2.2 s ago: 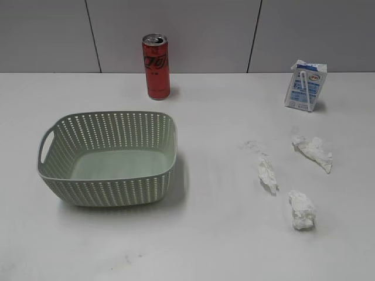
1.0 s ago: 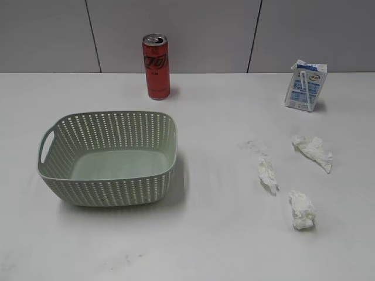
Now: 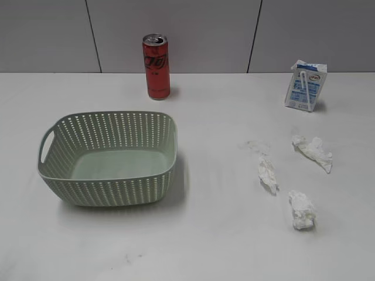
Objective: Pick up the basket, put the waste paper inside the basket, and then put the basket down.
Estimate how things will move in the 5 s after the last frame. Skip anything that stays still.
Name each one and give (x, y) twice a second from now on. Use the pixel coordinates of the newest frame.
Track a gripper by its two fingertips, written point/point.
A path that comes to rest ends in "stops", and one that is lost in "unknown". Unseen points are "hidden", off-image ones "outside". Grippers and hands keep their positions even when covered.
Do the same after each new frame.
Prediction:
green perforated plastic basket: (108, 158) (108, 158) (108, 158) (108, 158) (107, 141) (101, 137) (98, 142) (97, 145) stops
twisted white waste paper: (313, 153) (313, 153) (313, 153) (313, 153) (313, 153) (313, 153) (313, 153) (313, 154) (314, 156) (267, 141) (176, 111)
robot's left gripper: outside outside (29, 138)/(64, 141) (46, 164)/(64, 166) (58, 153)/(58, 153) (45, 143)/(45, 143) (42, 148)/(42, 148) (41, 149)/(41, 149) (41, 149)/(41, 149) stops
robot's right gripper: outside outside outside outside outside outside (340, 139)/(363, 139) (303, 146)/(322, 146) (301, 158)/(317, 158) (298, 142)/(299, 142) (176, 57)/(177, 56)

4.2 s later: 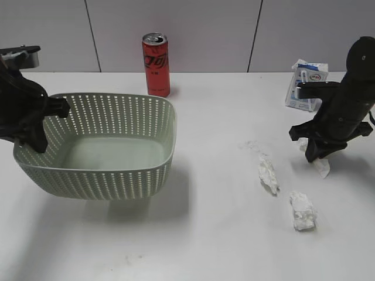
twisted white waste paper: (314, 157) (224, 127) (133, 96) (115, 114) (120, 146) (122, 162) stops
narrow white waste paper: (268, 174) (268, 174) (268, 174) (268, 174) (268, 174) (269, 176) (255, 148) (195, 107) (129, 82) (138, 116) (146, 148)
robot's right gripper: (308, 161)/(309, 161) (258, 89)/(259, 88) (116, 72)/(117, 71) (97, 97)/(133, 82) (220, 85)/(246, 80) (251, 180)/(276, 176) (269, 188)/(271, 187) (161, 68)/(162, 68) (122, 125)/(138, 119) (183, 82)/(217, 68) (265, 174)/(296, 165)

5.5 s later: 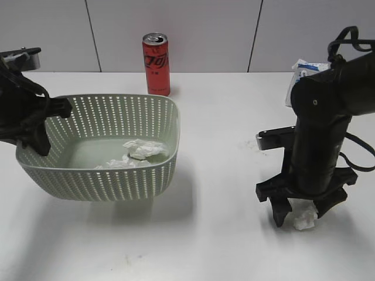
green perforated plastic basket: (100, 146) (100, 146) (100, 144) (101, 143) (101, 143) (103, 142) (114, 131) (141, 125) (160, 135) stops
twisted white waste paper: (123, 164) (123, 164) (123, 163) (124, 161) (123, 160) (124, 158) (134, 146) (155, 137) (169, 145) stops
narrow white waste paper: (146, 149) (145, 149) (146, 147) (146, 145) (150, 145) (153, 144) (162, 133) (181, 127) (194, 137) stops
crumpled white paper wad: (302, 210) (289, 201) (190, 65) (126, 78) (119, 127) (121, 150) (131, 140) (153, 132) (168, 141) stops
robot's left gripper: (44, 153)/(44, 153) (44, 153)/(44, 153) (45, 152)/(45, 152) (46, 150)/(46, 150) (46, 150)/(46, 150) (47, 150)/(47, 150) (53, 148)/(53, 148) (103, 130)/(103, 130) (114, 137)/(115, 137) (102, 136)/(124, 137) (54, 83)/(90, 82)
robot's right gripper: (278, 224)/(313, 220) (289, 217)/(292, 217) (178, 66)/(179, 67) (105, 79)/(111, 78) (123, 58)/(158, 55) (279, 67)/(309, 66) (341, 82)/outside outside outside outside outside

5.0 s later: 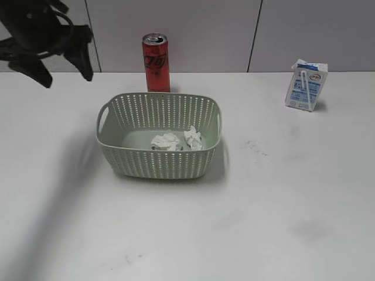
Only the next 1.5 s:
robot's left gripper: (54, 83)/(90, 82) outside/(17, 56) outside outside

